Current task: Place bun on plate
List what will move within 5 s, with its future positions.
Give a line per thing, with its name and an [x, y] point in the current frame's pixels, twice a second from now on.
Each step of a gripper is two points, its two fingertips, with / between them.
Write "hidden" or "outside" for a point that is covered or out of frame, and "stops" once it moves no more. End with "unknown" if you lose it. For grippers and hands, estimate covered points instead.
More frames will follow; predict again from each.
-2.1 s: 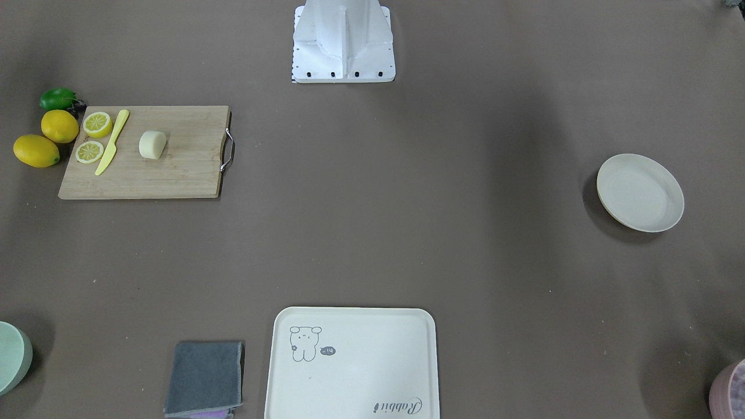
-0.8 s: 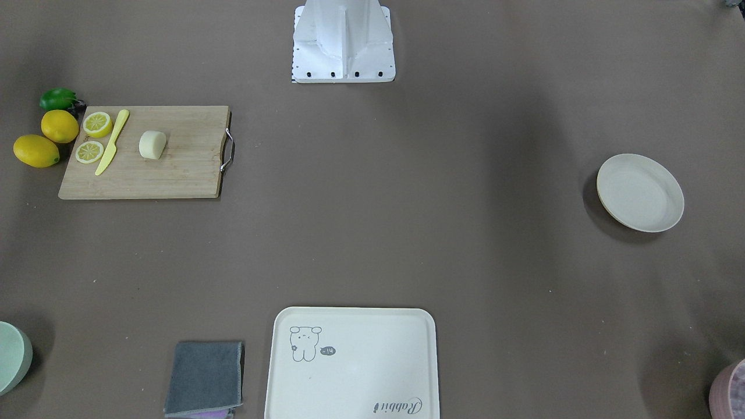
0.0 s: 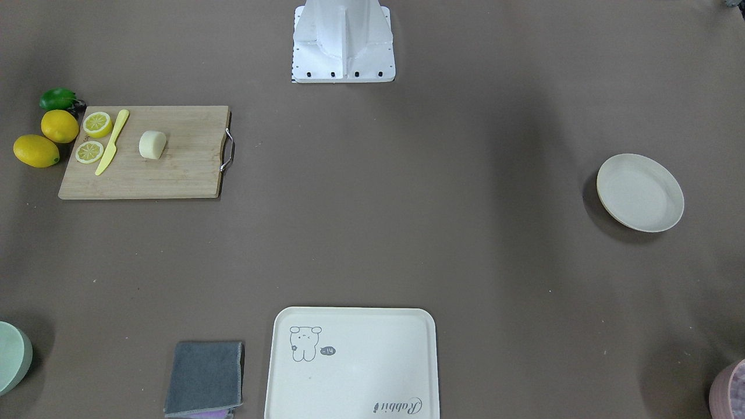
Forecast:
round white plate: [640, 192] [640, 192] [640, 192] [640, 192] [640, 192] [640, 192] [640, 192] [640, 192] [639, 192] [633, 192] [606, 195]
robot's left gripper: outside outside outside/[717, 184] [741, 206]/[700, 196] [735, 207]/[698, 198] [717, 203]/[689, 196] [708, 199]/[684, 193] [697, 197]/[677, 192] [686, 195]/[675, 192] [676, 194]/[674, 194] [663, 198]/[662, 197]
robot's right gripper: outside outside outside [73, 157]/[29, 161] [106, 157]/[64, 160] [111, 155]/[69, 158] stops

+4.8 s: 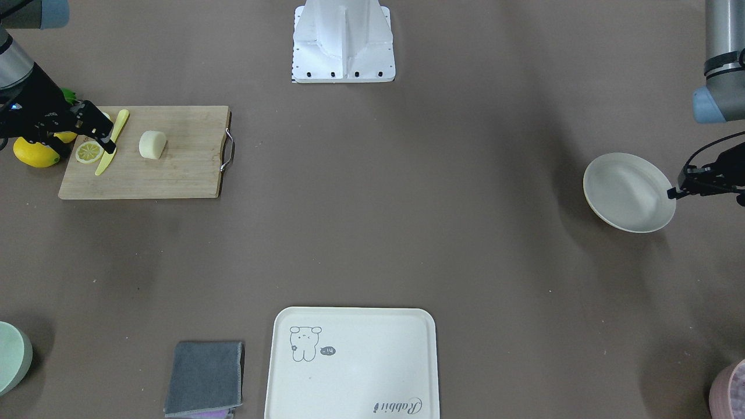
round white plate: [630, 192] [582, 198] [506, 199] [420, 195] [376, 184] [343, 178] [344, 183] stops
pale steamed bun: [153, 144] [153, 144] [153, 144] [153, 144] [153, 144] [153, 144] [153, 144] [153, 144] [153, 144] [153, 144] [173, 148]
robot's left gripper: [671, 196]/[670, 196] [636, 198]/[635, 198] [558, 199]/[557, 199] [457, 189]/[455, 189] [397, 174]/[396, 174] [391, 178]/[387, 178] [442, 192]/[410, 188] [585, 210]/[538, 202] [680, 212]/[628, 202] [722, 206]/[671, 200] [730, 205]/[680, 201]
robot's right gripper: [112, 151]/[70, 155] [112, 151]/[70, 155] [111, 152]/[69, 155] [112, 152]/[69, 156] [115, 152]/[72, 156] [117, 152]/[75, 155] [136, 153]/[95, 154] [157, 150]/[117, 149] [168, 147]/[130, 146] [168, 148]/[137, 146] [166, 145]/[156, 145]

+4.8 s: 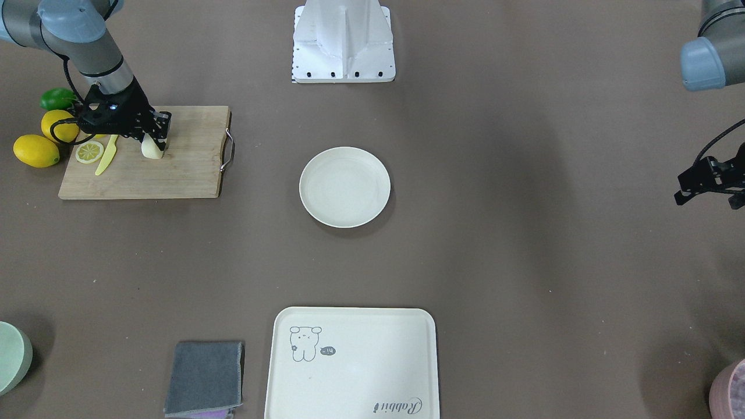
pale steamed bun: [153, 144] [194, 151] [235, 158] [276, 165] [317, 170] [338, 174] [357, 184] stops
robot's left gripper: [730, 205]/[679, 201] [730, 203]/[680, 199] [728, 198]/[679, 193] [728, 197]/[678, 192] [727, 197]/[678, 192] [727, 198]/[678, 194] [726, 199]/[677, 195] [728, 196]/[680, 193] outside/[721, 173] outside outside
robot's right gripper: [165, 148]/[148, 148] [172, 145]/[164, 145] [221, 156]/[216, 156] [279, 166]/[274, 166] [322, 172]/[316, 171] [347, 176]/[339, 175] [363, 178]/[333, 175] [370, 180]/[330, 176] [336, 207]/[293, 203] [221, 238]/[171, 238] [55, 217]/outside

